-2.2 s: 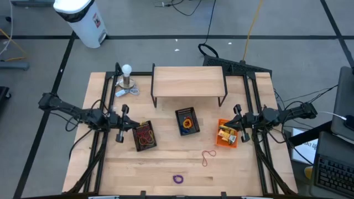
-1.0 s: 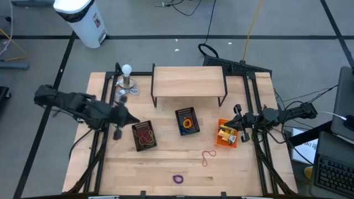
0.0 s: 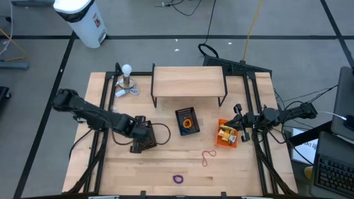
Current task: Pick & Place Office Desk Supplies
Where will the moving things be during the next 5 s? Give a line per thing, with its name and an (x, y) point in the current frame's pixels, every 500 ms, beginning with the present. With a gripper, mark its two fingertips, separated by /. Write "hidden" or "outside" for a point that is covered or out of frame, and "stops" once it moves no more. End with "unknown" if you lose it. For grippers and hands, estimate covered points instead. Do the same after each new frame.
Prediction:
robot's left gripper: (145, 137)/(145, 137) (145, 142)/(145, 143) (147, 131)/(145, 139) (138, 112)/(138, 112) (139, 116)/(139, 116) (142, 120)/(142, 120) (142, 119)/(142, 120) (142, 119)/(142, 120) (142, 115)/(142, 116) stops
robot's right gripper: (225, 125)/(225, 124) (225, 125)/(225, 124) (225, 124)/(225, 124) (225, 124)/(225, 124) (225, 124)/(225, 124) (225, 124)/(225, 124) (224, 122)/(224, 122) (217, 123)/(217, 123) (190, 141)/(189, 139) (181, 168)/(179, 159) (177, 179)/(175, 171)

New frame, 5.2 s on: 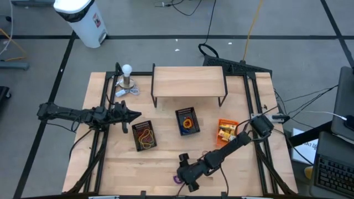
purple hair tie: (178, 179) (179, 177) (183, 173) (201, 153) (219, 135) (224, 130) (226, 127) (209, 118) (193, 121) (188, 126) (189, 128)
robot's right gripper: (179, 178)/(177, 170) (180, 175)/(179, 170) (180, 171)/(180, 170) (198, 152)/(198, 151) (222, 128)/(221, 128) (225, 127)/(225, 126) (225, 124)/(225, 124) (211, 112)/(211, 111) (193, 118)/(193, 117) (189, 123)/(189, 123) (187, 123)/(188, 117)

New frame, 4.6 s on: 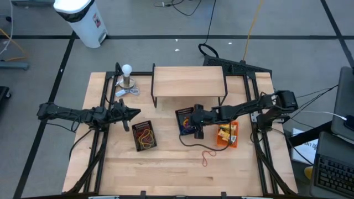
red rubber band: (207, 157) (207, 157) (207, 157) (207, 157) (207, 157) (207, 157) (207, 157) (208, 157) (208, 157) (203, 154) (196, 149)
robot's left gripper: (141, 110)/(141, 111) (141, 110)/(141, 111) (140, 112)/(140, 113) (151, 121)/(151, 122) (181, 148)/(181, 149) (205, 157)/(202, 163) (208, 158)/(202, 165) (206, 153)/(200, 160) (205, 152)/(202, 157) (204, 155)/(204, 155) (200, 153)/(200, 153)
robot's right gripper: (188, 124)/(188, 122) (188, 120)/(188, 113) (214, 114)/(214, 114) (220, 117)/(220, 117) (219, 119)/(219, 119) stops

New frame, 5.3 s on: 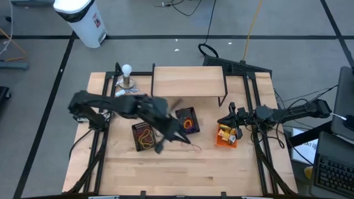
red rubber band: (191, 146) (160, 116) (133, 98) (133, 105) (137, 113) (139, 118) (140, 122) (142, 125) (145, 133) (145, 137) (145, 137)
robot's left gripper: (190, 142)/(190, 142) (159, 110)/(159, 110) (131, 95)/(131, 95) (135, 105)/(135, 105) (135, 111)/(135, 111) (138, 117)/(138, 117) (135, 114)/(135, 114) (141, 122)/(141, 122) (143, 136)/(143, 136) (143, 137)/(143, 138) (143, 134)/(143, 141)

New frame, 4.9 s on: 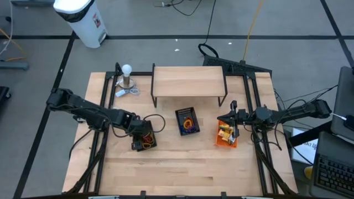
yellow rubber band: (145, 137) (145, 137) hidden hidden hidden (144, 134) (146, 131) (144, 122) (142, 117) hidden hidden
red rubber band: (145, 137) (145, 137) hidden hidden hidden (145, 134) (146, 130) (145, 122) (142, 116) hidden hidden
black basket of rubber bands: (144, 136) (144, 136) (144, 136) (144, 136) (144, 136) (144, 135) (145, 130) (143, 122) (143, 109) (152, 91) (161, 80)
robot's left gripper: (143, 134)/(143, 140) (145, 130)/(146, 141) (148, 142)/(148, 152) (148, 145)/(148, 155) (148, 145)/(149, 151) (145, 149)/(145, 149) (144, 144)/(144, 144) (141, 137)/(141, 138) (145, 125)/(145, 125) (149, 108)/(149, 108) (162, 93)/(162, 93)

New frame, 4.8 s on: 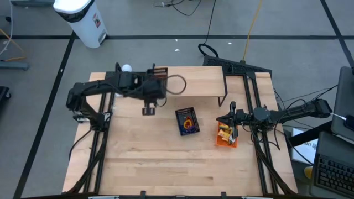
black basket of rubber bands: (158, 81) (166, 80) stops
robot's left gripper: (156, 96)/(156, 96) (166, 92)/(166, 92) (166, 94)/(166, 94) (168, 93)/(168, 94) (168, 95)/(169, 97) (167, 89)/(167, 97) (165, 86)/(165, 94) (165, 88)/(166, 97) (154, 86)/(154, 95) (137, 100)/(137, 100) (142, 107)/(142, 107)

